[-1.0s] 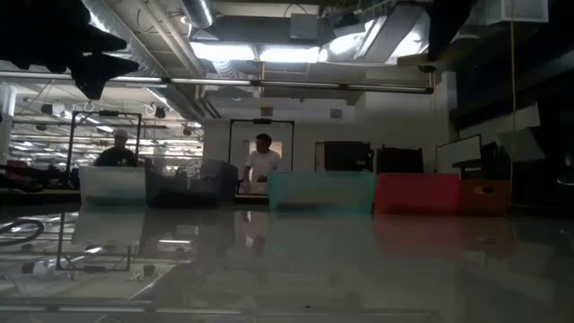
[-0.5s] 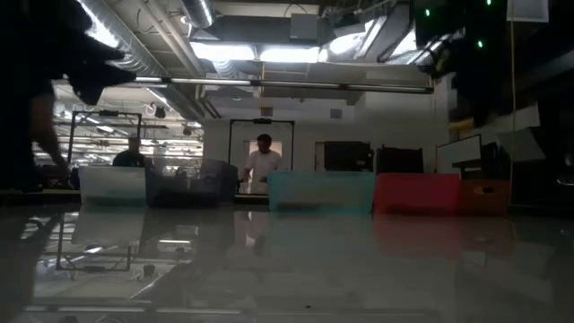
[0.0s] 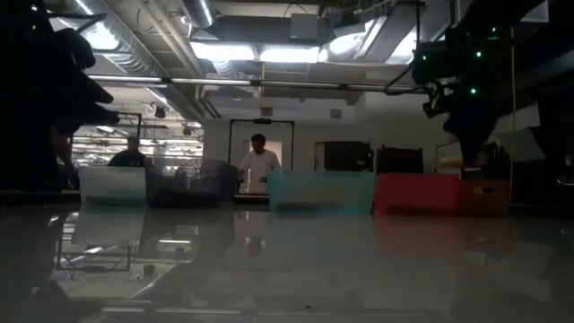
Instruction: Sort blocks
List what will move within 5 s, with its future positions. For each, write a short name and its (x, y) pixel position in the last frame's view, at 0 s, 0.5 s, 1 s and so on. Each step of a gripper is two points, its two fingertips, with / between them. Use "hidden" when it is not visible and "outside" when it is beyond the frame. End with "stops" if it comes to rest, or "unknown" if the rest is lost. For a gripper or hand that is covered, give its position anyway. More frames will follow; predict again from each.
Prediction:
robot's left gripper: (117, 121)/(111, 104) (112, 131)/(106, 115) (134, 80)/(121, 68) (139, 49)/(123, 35) (138, 53)/(119, 36) (137, 67)/(118, 53) stops
robot's right gripper: (472, 162)/(475, 159) (477, 166)/(482, 161) (464, 142)/(473, 141) (445, 74)/(453, 84) (428, 27)/(425, 49) (423, 66)/(421, 86) (428, 103)/(425, 121) (437, 115)/(436, 132) (456, 72)/(444, 95) (468, 65)/(451, 90) (468, 67)/(450, 89)

